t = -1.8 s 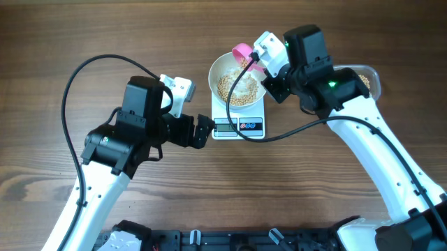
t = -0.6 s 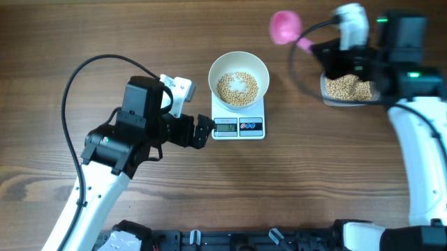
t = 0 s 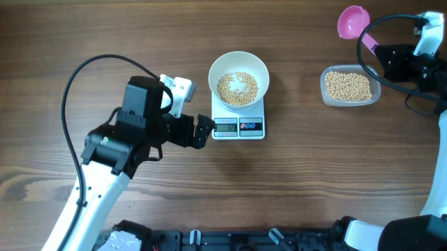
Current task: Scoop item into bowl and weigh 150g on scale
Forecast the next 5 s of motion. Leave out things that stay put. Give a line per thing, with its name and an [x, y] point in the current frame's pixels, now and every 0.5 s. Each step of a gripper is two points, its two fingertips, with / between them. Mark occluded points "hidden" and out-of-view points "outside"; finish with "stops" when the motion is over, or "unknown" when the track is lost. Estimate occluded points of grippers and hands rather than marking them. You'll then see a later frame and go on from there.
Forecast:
pink plastic scoop: [356, 26] [363, 39] [370, 52] [366, 66] [364, 72] [363, 77] [358, 81] [351, 84] stops
robot's right gripper: [378, 49]/[378, 49] [385, 51]/[385, 51] [387, 70]/[388, 70] [382, 79]/[382, 79] [376, 91]/[377, 91] [378, 90]/[378, 90] [362, 95]/[363, 95] [352, 97]/[352, 97] [357, 96]/[357, 96] [357, 97]/[357, 97] [366, 97]/[366, 97]

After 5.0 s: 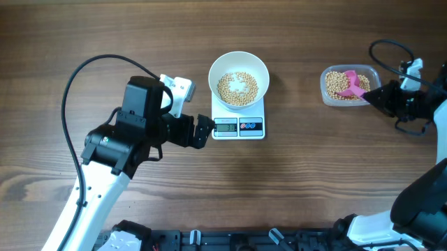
pink plastic scoop: [352, 84] [359, 83] [365, 81] [362, 70] [319, 63] [266, 58] [252, 58] [246, 58] [242, 60] [269, 43] [317, 38]
robot's right gripper: [366, 97]/[366, 97] [379, 98]/[380, 98] [385, 98]/[385, 99] [384, 91]/[384, 91] [346, 79]/[346, 79] [286, 71]/[286, 71] [268, 72]/[268, 72] [262, 72]/[262, 72] [260, 75]/[260, 75] [262, 73]/[262, 73] [336, 58]/[336, 58]

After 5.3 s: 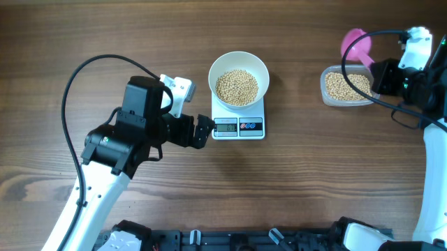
pink plastic scoop: [359, 48] [366, 82] [358, 79] [350, 81] [346, 83] [348, 85] [357, 83] [370, 77] [367, 63] [323, 51] [266, 59]
robot's right gripper: [374, 68]/[375, 68] [377, 93]/[378, 93] [366, 89]/[366, 89] [355, 93]/[356, 93] [345, 96]/[345, 96] [357, 95]/[358, 95] [370, 93]/[370, 93] [392, 93]/[392, 93] [395, 83]/[395, 83] [339, 73]/[339, 73] [285, 72]/[285, 72]

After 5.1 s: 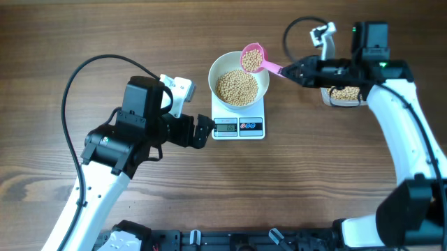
pink plastic scoop: [258, 60] [250, 58] [242, 59] [236, 55] [260, 50] [308, 63] [355, 76] [362, 80] [354, 82] [347, 84] [345, 84]
robot's right gripper: [283, 71]/[283, 72] [270, 72]/[270, 72] [260, 73]/[260, 73] [253, 76]/[253, 75] [307, 42]/[307, 41] [371, 73]/[372, 73] [376, 87]/[377, 87] [373, 93]/[373, 93] [355, 97]/[355, 97] [347, 95]/[347, 95] [354, 93]/[354, 93]

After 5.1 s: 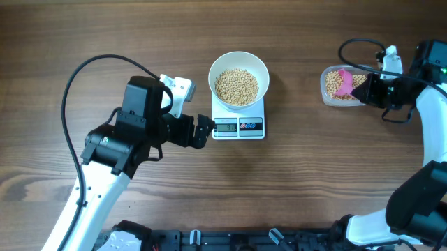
pink plastic scoop: [345, 84] [348, 84] [365, 82] [353, 75] [322, 63] [291, 52] [261, 53] [247, 53] [243, 62] [243, 61] [242, 55]
robot's right gripper: [354, 93]/[354, 93] [363, 94]/[363, 94] [378, 95]/[379, 95] [400, 95]/[400, 95] [390, 84]/[390, 84] [323, 71]/[323, 71] [284, 64]/[284, 64] [271, 65]/[271, 65] [264, 74]/[264, 74] [260, 76]/[260, 75] [261, 71]/[261, 71]

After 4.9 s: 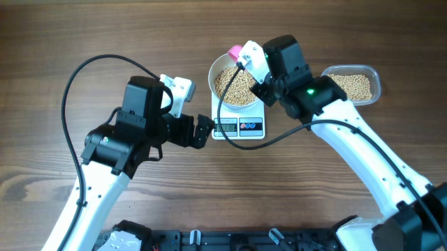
pink plastic scoop: [241, 57] [252, 42] [309, 22] [377, 48] [372, 62] [368, 76] [360, 85] [348, 86] [343, 86] [346, 86] [353, 86]
robot's right gripper: [261, 72]/[261, 72] [268, 63]/[268, 63] [334, 41]/[334, 41] [391, 69]/[391, 70] [384, 87]/[384, 87] [377, 91]/[378, 91] [371, 94]/[371, 94] [357, 96]/[358, 96] [352, 98]/[352, 97] [354, 97]/[354, 97] [370, 98]/[371, 98]

